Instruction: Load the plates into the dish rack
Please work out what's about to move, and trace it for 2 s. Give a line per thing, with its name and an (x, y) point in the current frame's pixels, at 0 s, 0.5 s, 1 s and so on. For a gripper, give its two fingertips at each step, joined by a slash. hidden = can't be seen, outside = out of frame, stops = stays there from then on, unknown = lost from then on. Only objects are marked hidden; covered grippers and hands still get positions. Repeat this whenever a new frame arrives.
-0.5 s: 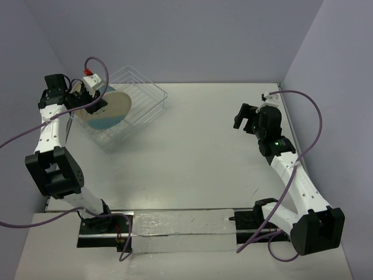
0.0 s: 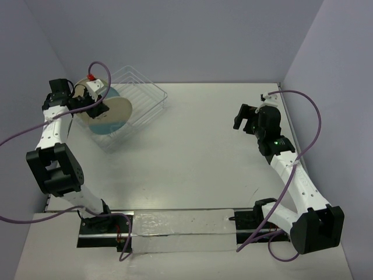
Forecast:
robot's left gripper: (107, 106)/(109, 108) (106, 105)/(112, 112) (95, 97)/(109, 108) (69, 46)/(93, 44) (148, 118)/(166, 119)
robot's right gripper: (236, 119)/(256, 122) (237, 119)/(256, 123) (237, 119)/(257, 123) (249, 113)/(266, 124) (256, 119)/(271, 133)

